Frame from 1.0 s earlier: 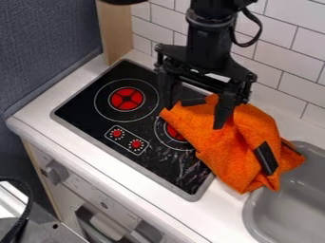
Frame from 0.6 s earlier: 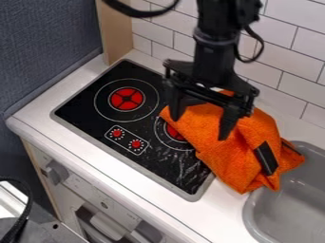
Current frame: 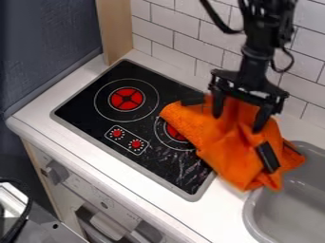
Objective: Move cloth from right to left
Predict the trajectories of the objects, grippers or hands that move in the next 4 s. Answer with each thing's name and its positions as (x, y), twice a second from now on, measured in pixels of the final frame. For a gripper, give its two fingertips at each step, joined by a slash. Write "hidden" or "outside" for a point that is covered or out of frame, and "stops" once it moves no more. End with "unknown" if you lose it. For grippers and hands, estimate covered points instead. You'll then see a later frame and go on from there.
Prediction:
orange cloth: (235, 142) (231, 146) (229, 146) (199, 131) (161, 113) (138, 109) (127, 108) (130, 104) (132, 100)
black robot gripper: (216, 117)/(255, 132) (205, 134)/(241, 147) (201, 136)/(236, 150) (170, 122)/(204, 133) (131, 107)/(165, 114) (109, 105)/(142, 110) (99, 97)/(133, 99) (113, 73)/(152, 75) (132, 51)/(176, 51)

